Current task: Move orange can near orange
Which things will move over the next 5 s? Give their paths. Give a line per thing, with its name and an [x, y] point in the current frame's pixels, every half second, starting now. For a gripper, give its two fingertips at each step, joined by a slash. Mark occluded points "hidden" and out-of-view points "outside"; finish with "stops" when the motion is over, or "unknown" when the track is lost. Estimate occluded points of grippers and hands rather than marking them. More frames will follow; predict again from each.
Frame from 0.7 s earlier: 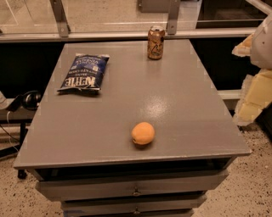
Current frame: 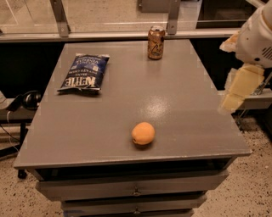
orange soda can: [156, 43] [156, 43] [156, 43] [156, 43] [156, 43] [156, 43] [157, 41] [159, 39] [162, 37] [172, 40] [180, 56]
robot gripper with yellow fingers: [222, 111]/[221, 47] [200, 87]/[209, 34] [183, 71]/[199, 29] [169, 60]/[190, 28] [156, 53]/[177, 29] [148, 53]/[163, 32] [147, 50]/[159, 32] [149, 45]/[158, 32] [151, 40]/[157, 31] [162, 43]/[168, 33] [170, 59]/[176, 46]

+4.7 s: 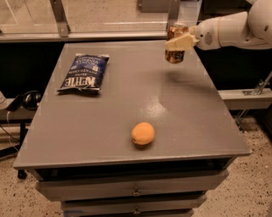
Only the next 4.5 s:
orange soda can: [176, 43] [182, 62] [189, 80] [189, 97] [177, 108] [170, 113] [169, 115] [169, 116] [173, 117] [173, 117]
robot gripper with yellow fingers: [166, 45]/[173, 34] [172, 65]/[178, 52] [179, 85]/[184, 69] [179, 104]/[184, 85] [167, 117]/[172, 96] [160, 124]/[165, 100] [158, 128]/[163, 103] [158, 129]/[163, 103] [164, 145]/[164, 93] [177, 146]/[177, 85]

